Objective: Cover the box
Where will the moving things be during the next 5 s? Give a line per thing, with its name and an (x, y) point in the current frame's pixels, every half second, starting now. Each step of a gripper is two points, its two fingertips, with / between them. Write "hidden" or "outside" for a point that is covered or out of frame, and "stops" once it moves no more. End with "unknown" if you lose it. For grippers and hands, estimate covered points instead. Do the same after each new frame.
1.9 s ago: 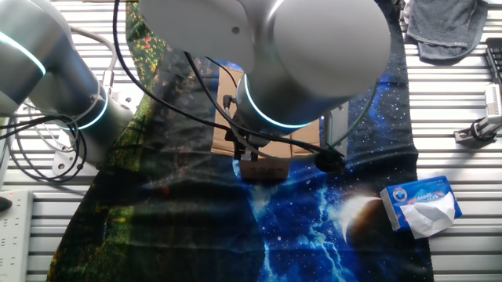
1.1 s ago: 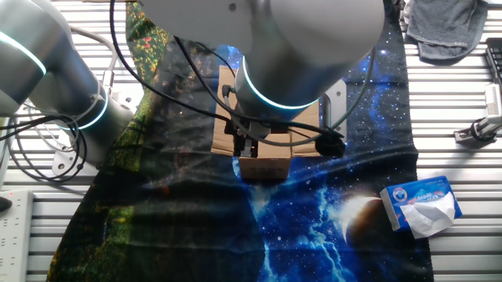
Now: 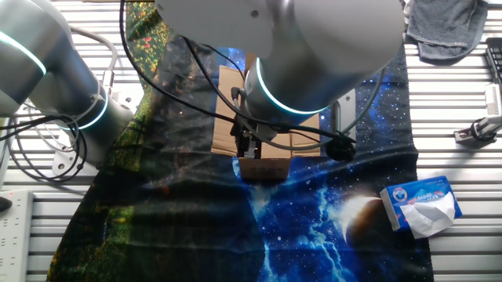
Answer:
gripper: (239, 137)/(239, 137) (237, 136)/(237, 136) (239, 132)/(239, 132) (240, 126)/(240, 126) (242, 119)/(242, 119) (243, 116)/(243, 116) (243, 115)/(243, 115) (243, 110)/(243, 110) (243, 111)/(243, 111) (243, 109)/(243, 109) (243, 101)/(243, 101)

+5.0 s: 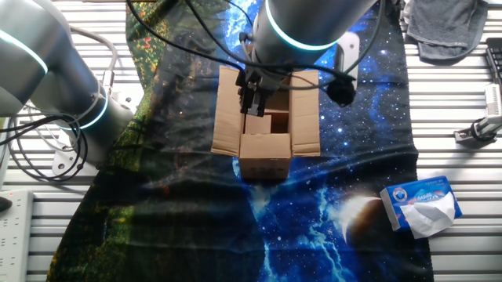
gripper: (243, 101)/(243, 101) (244, 102)/(244, 102) (243, 102)/(243, 102) (244, 102)/(244, 102) (242, 102)/(242, 102) (242, 108)/(242, 108) (241, 117)/(241, 117) (241, 117)/(241, 117) (243, 110)/(243, 110) stops

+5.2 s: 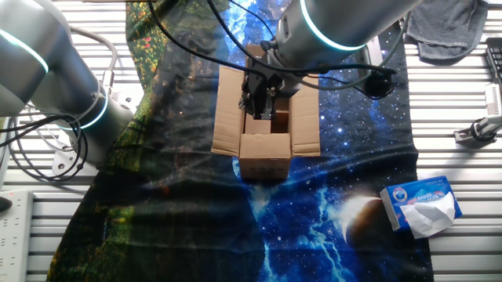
gripper: (242, 106)/(242, 106) (242, 106)/(242, 106) (241, 110)/(241, 110) (241, 120)/(241, 120) (240, 120)/(240, 120) (239, 124)/(239, 124) (239, 128)/(239, 128) (240, 120)/(240, 120) (239, 119)/(239, 119) (241, 116)/(241, 116) (242, 116)/(242, 116)

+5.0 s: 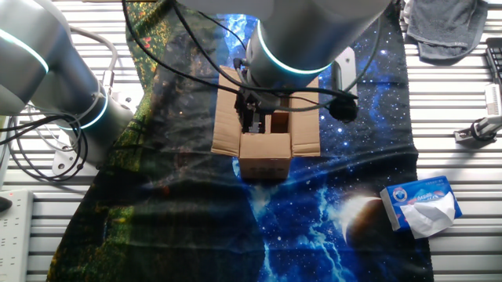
gripper: (242, 116)/(242, 116) (241, 115)/(241, 115) (243, 115)/(243, 115) (244, 115)/(244, 115) (243, 115)/(243, 115) (242, 115)/(242, 115) (244, 115)/(244, 115) (244, 115)/(244, 115) (243, 115)/(243, 115) (243, 112)/(243, 112) (264, 107)/(264, 107)

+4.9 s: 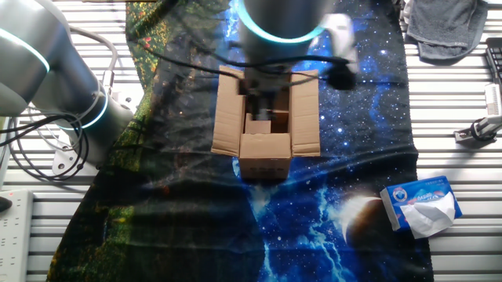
gripper: (257, 107)/(257, 107) (276, 102)/(276, 102) (289, 97)/(289, 97) (292, 100)/(292, 100) (291, 100)/(291, 100) (291, 100)/(291, 100) (290, 100)/(290, 100) (290, 100)/(290, 100) (302, 98)/(302, 98) (324, 93)/(324, 93) (326, 98)/(326, 98)

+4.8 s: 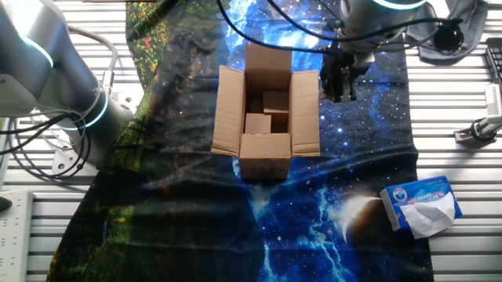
gripper: (323, 96)/(323, 96) (325, 100)/(325, 100) (322, 104)/(322, 104) (319, 103)/(319, 103) (313, 103)/(313, 103) (301, 104)/(301, 104) (294, 106)/(294, 106) (290, 108)/(290, 108) (285, 109)/(285, 109) (282, 111)/(282, 111) (283, 113)/(283, 113)

